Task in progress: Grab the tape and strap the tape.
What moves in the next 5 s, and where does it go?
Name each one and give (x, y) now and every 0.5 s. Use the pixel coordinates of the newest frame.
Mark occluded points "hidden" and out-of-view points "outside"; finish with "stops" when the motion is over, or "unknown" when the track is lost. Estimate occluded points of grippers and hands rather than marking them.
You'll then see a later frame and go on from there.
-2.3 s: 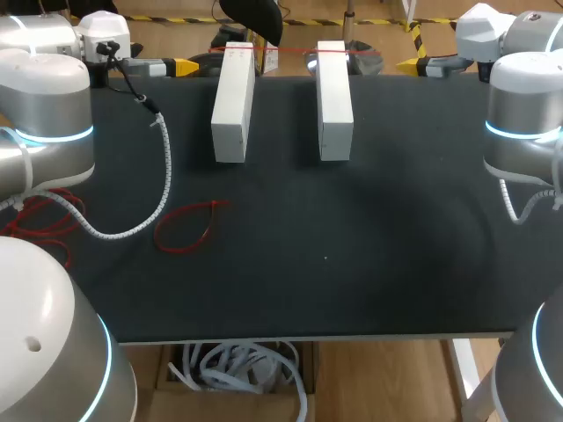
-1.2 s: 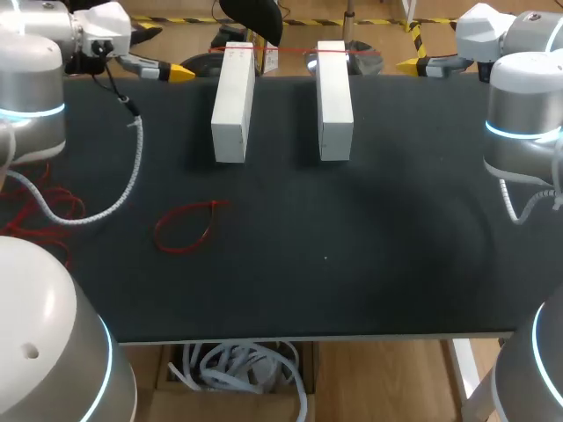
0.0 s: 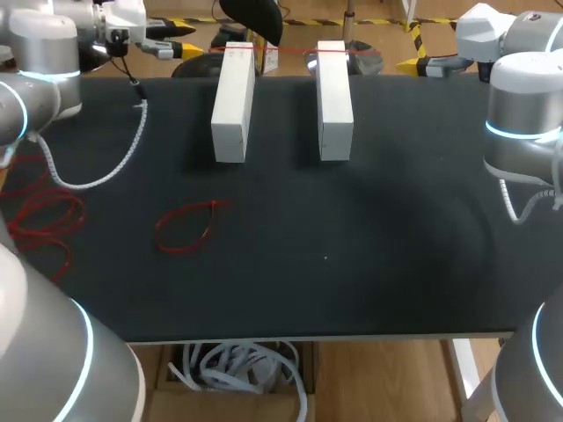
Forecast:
red zip tie: (295, 50) (295, 50) (295, 50) (295, 50) (294, 50) (293, 52) (292, 54) (290, 51) (286, 46) (280, 52) (276, 55)
robot's left gripper: (193, 39) (201, 44) (201, 49) (205, 48) (207, 51) (207, 51) (208, 50) (205, 37) (197, 19) (191, 25) (188, 26)

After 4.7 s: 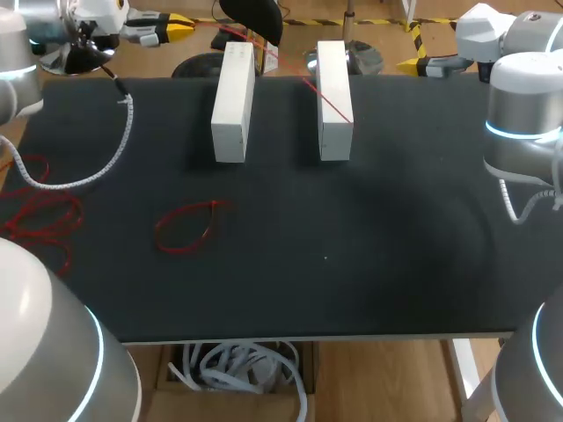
red zip tie: (276, 56) (276, 55) (291, 47) (292, 48) (295, 44) (294, 40) (293, 42) (290, 48) stops
robot's left gripper: (188, 26) (188, 26) (199, 23) (190, 29) (189, 36) (185, 35) stops
robot's right gripper: (426, 47) (426, 47) (426, 47) (426, 47) (426, 47) (426, 47) (426, 47) (426, 47) (426, 47) (431, 43) (455, 63)

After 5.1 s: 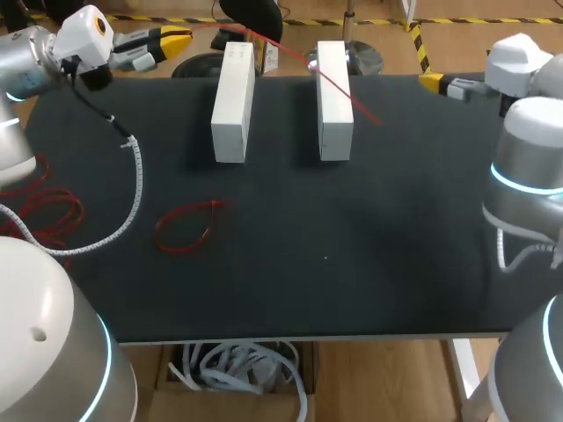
robot's right gripper: (457, 67) (448, 96) (422, 117) (384, 129) (366, 120) (351, 105) (373, 91) (373, 94) (379, 87) stops

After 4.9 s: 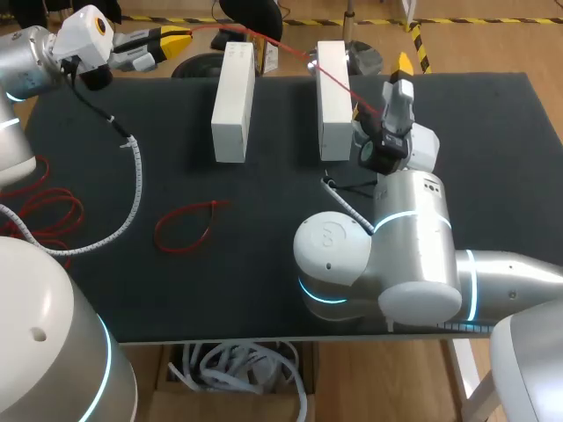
red zip tie: (293, 50) (294, 49) (294, 49) (296, 47) (297, 47) (297, 47) (298, 46) (299, 45) (299, 45) (300, 43) (302, 38)

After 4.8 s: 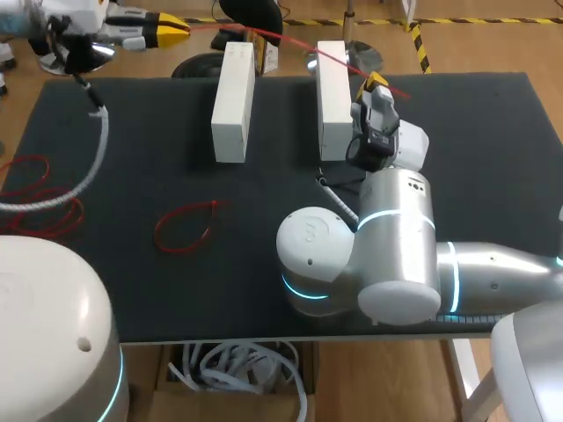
red zip tie: (299, 42) (306, 31) (307, 29) (309, 28) (309, 26) (309, 24) (315, 19) (310, 27) (307, 29) (301, 45) (292, 75)
robot's left gripper: (181, 30) (195, 34) (197, 28) (200, 29) (208, 12) (209, 8) (219, 8) (209, 22) (205, 8) outside outside

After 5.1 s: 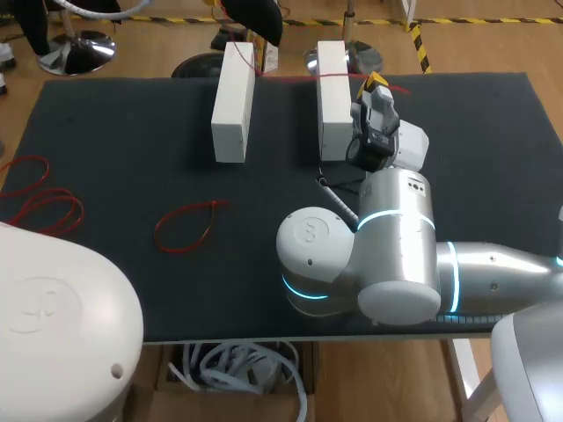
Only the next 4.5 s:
red zip tie: (291, 78) (293, 87) (294, 88) (299, 85) (305, 83) (311, 80) (308, 84) (310, 82) (310, 71) (311, 61)
robot's right gripper: (373, 82) (373, 82) (373, 82) (374, 82) (390, 61) (391, 42) (380, 36) (379, 34) (382, 27) (381, 6)

